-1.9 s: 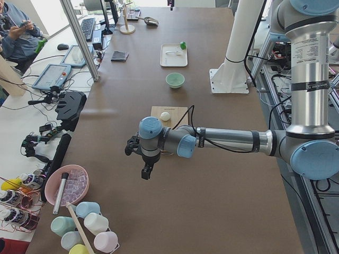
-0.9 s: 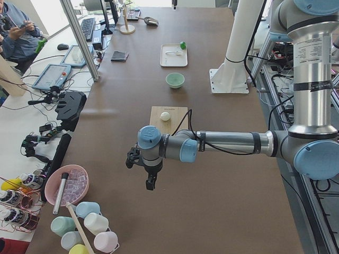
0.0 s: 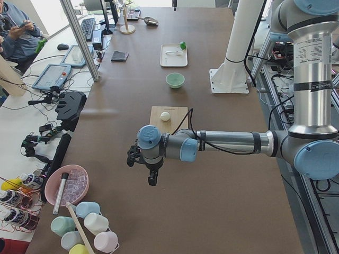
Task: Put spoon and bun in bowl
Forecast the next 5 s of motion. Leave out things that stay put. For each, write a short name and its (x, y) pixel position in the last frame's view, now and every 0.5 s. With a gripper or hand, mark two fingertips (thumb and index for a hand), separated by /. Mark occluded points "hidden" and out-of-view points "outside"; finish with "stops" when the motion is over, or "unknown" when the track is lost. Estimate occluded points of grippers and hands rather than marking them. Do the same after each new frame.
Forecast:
robot's left gripper: (155, 182)/(158, 164) (155, 182)/(159, 165) (155, 184)/(158, 166) (153, 184)/(156, 166) (152, 184)/(156, 166) (152, 183)/(155, 166) (151, 183)/(155, 166) (150, 182)/(153, 164) (149, 179)/(152, 162) (150, 163)/(151, 148) (159, 141)/(159, 127)
robot's right gripper: (175, 11)/(174, 7) (174, 18)/(174, 14) (171, 32)/(173, 29) (172, 45)/(175, 41) (174, 52)/(176, 48) (174, 53)/(175, 49) (172, 54)/(174, 50) (172, 54)/(173, 51) (172, 53)/(172, 52) (168, 53)/(169, 53) (170, 58)/(170, 57)

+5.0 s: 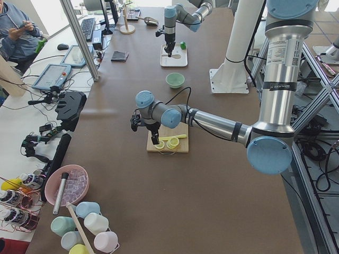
white spoon: (173, 56) (180, 65) (178, 70) (175, 74) (171, 79) stops
white bun: hidden (165, 116) (165, 116) (165, 116) (165, 116) (165, 116) (164, 114) (166, 102) (170, 86) (173, 84) (177, 83)
robot's left gripper: (159, 141)/(159, 127) (164, 131)/(163, 119) (165, 122)/(164, 111) (168, 118)/(166, 107) (172, 119)/(170, 108) (171, 118)/(170, 111) (169, 115)/(169, 114) (169, 107)/(169, 107) (174, 86)/(174, 86) (182, 78)/(182, 77) (185, 80)/(183, 75)
robot's right gripper: (170, 58)/(170, 57) (176, 65)/(177, 65) (173, 69)/(173, 69) (169, 71)/(170, 71) (165, 70)/(171, 69) (163, 66)/(172, 63) (164, 65)/(173, 62) (164, 62)/(173, 59) (164, 54)/(172, 51) (164, 50)/(171, 46) (164, 49)/(171, 45)

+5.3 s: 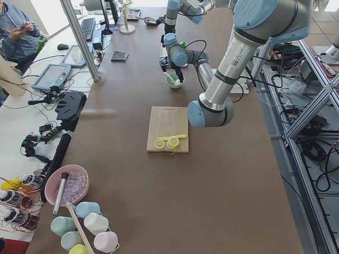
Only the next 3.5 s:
hand on the left: (21, 29)/(26, 29) (16, 38)/(20, 41) (11, 46)/(14, 51) (15, 43)/(19, 48) (19, 42)/(24, 46) (23, 47)/(28, 52) (21, 49)/(25, 54) (19, 50)/(22, 55)
hand on the right: (24, 22)/(26, 26) (26, 23)/(29, 28) (28, 24)/(32, 30) (32, 28)/(36, 34) (35, 32)/(40, 37) (37, 32)/(43, 37) (37, 34)/(42, 38) (37, 37)/(41, 41)
robot's left gripper: (181, 83)/(178, 75) (169, 102)/(169, 93) (150, 128)/(154, 117) (143, 152)/(150, 138) (143, 178)/(151, 161) (143, 184)/(151, 167) (136, 179)/(145, 162) (133, 175)/(142, 159)
robot's right gripper: (163, 47)/(170, 42) (164, 39)/(168, 33) (162, 32)/(165, 27) (162, 21)/(164, 16) (168, 11)/(169, 7) (170, 10)/(172, 6) (169, 8)/(172, 5) (169, 6)/(172, 3)

